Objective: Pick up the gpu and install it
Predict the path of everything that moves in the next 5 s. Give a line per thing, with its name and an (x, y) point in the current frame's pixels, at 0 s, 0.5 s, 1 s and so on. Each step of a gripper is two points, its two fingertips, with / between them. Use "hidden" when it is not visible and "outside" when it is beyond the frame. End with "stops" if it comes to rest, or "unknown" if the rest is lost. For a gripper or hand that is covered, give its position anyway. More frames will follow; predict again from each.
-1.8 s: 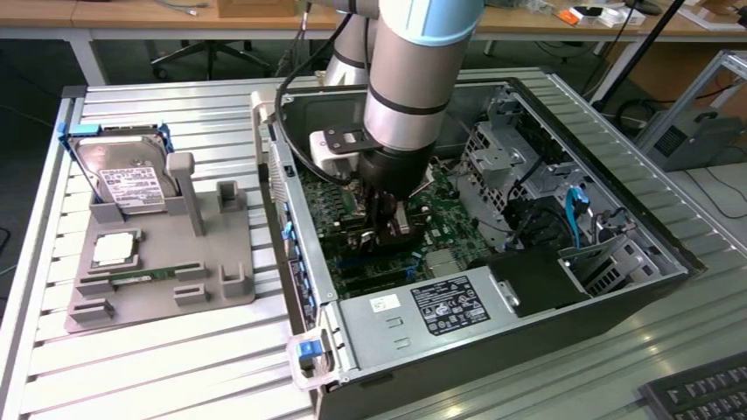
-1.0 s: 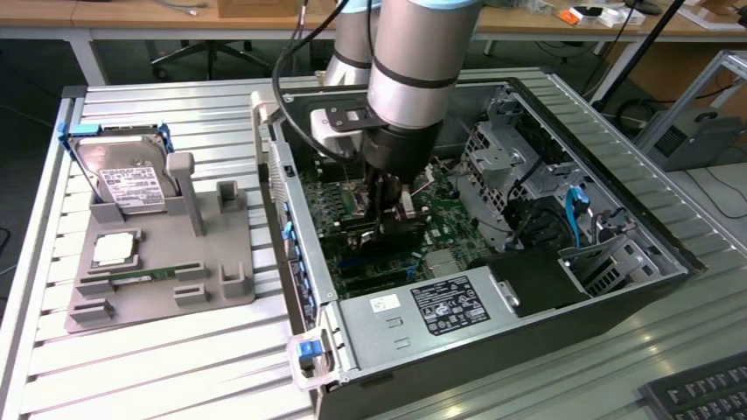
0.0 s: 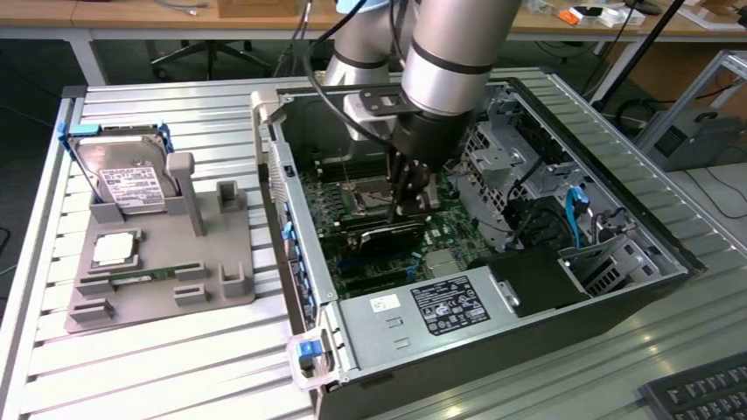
robot gripper: (392, 223)/(390, 216) (398, 222)/(396, 217) (398, 223)/(397, 219) (391, 225)/(389, 222) (376, 229)/(375, 225) (360, 233)/(359, 229) (357, 236)/(355, 233) stops

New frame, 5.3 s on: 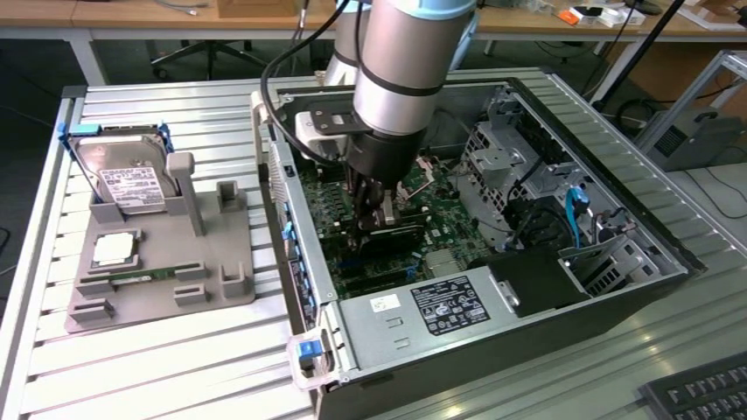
robot gripper: (355, 241)/(354, 238) (355, 236)/(354, 232) (355, 235)/(354, 231) (355, 235)/(354, 232) (354, 237)/(353, 233) (354, 238)/(353, 234) (354, 238)/(353, 234) (354, 231)/(353, 227) (357, 226)/(356, 222) (365, 223)/(364, 219) (381, 220)/(380, 216)

